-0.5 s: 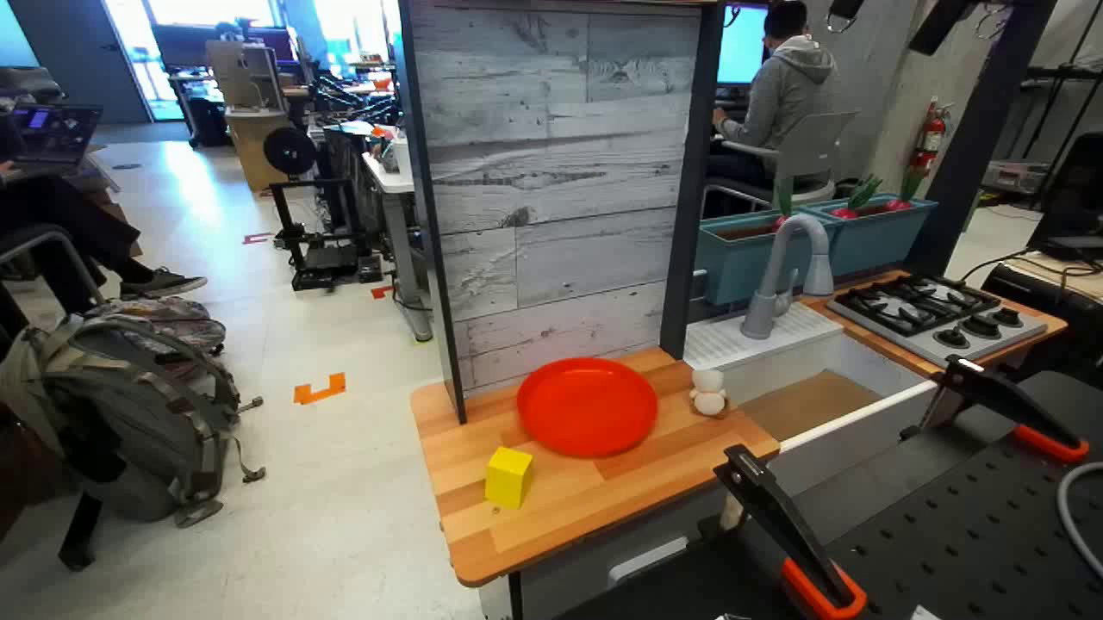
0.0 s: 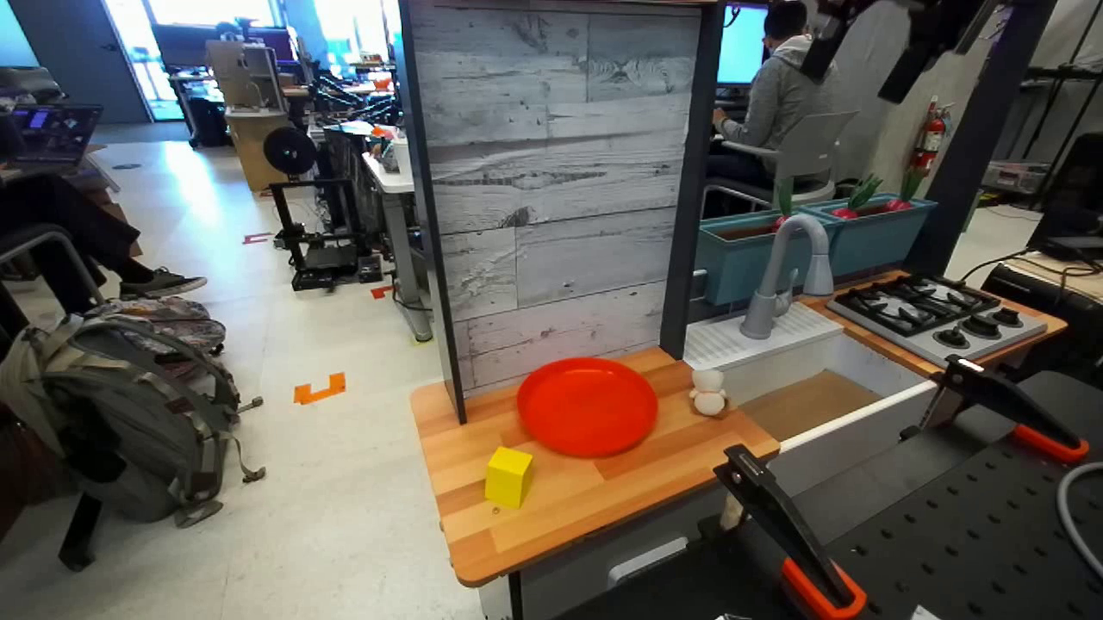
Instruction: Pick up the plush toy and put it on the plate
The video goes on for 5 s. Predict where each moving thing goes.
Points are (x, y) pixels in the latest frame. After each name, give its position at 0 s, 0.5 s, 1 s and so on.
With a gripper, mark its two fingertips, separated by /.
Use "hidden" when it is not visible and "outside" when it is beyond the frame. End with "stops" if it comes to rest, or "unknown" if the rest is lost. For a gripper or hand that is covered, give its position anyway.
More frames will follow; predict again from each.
white and brown plush toy: (708, 393) (708, 393) (708, 393) (708, 393) (708, 391) (704, 374) (692, 366) (667, 396) (635, 451) (619, 461) (603, 472)
gripper: (889, 96)/(817, 75) (815, 253)/(747, 253) (791, 350)/(728, 351) (761, 378)/(701, 379) (722, 384)/(686, 385) (700, 364)/(693, 364) (693, 351)/(687, 351) (658, 379)/(652, 380) (623, 443)/(617, 445) (605, 474)/(599, 477) (583, 471)/(578, 475)

